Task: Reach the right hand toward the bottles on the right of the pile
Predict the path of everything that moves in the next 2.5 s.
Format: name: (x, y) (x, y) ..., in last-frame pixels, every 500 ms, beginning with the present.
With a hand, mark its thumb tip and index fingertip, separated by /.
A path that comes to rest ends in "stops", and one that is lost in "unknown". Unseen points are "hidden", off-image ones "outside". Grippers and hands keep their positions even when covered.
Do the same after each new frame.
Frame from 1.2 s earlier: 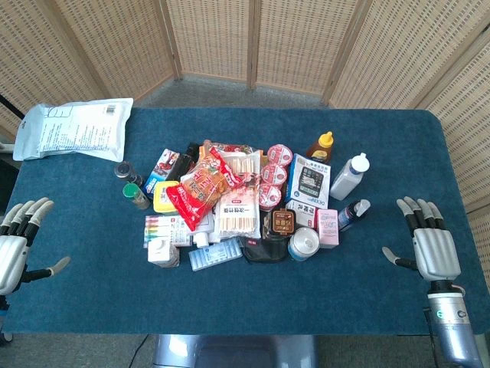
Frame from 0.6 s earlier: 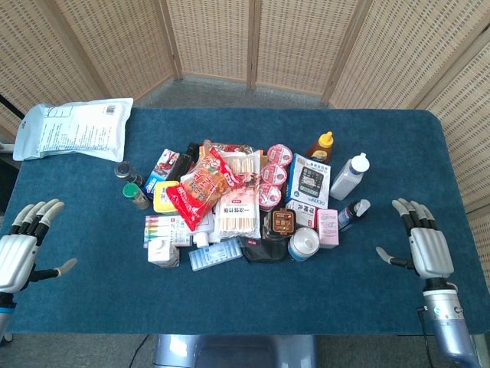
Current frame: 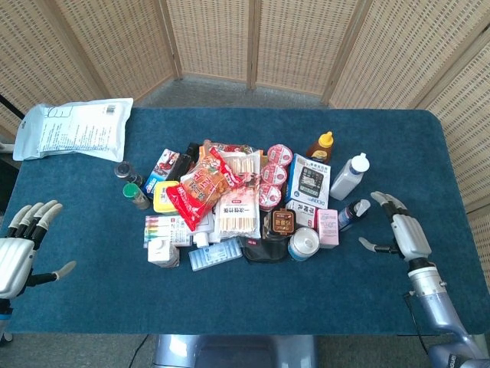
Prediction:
dark spray bottle with blue label and clear cap: (353, 215) (353, 215) (352, 215) (354, 213) (359, 211) (364, 192)
white plastic bottle: (349, 176) (349, 176) (345, 173) (342, 172) stops
left robot hand: (74, 262)/(61, 205) (71, 263)/(56, 204) (66, 265)/(51, 206) (66, 264)/(50, 205) (70, 262)/(54, 204) (76, 263)/(62, 205)
right robot hand: (360, 238)/(372, 194) (350, 235)/(360, 192) (343, 231)/(351, 189) (342, 225)/(349, 193) (344, 219)/(351, 202) (345, 201)/(352, 181)

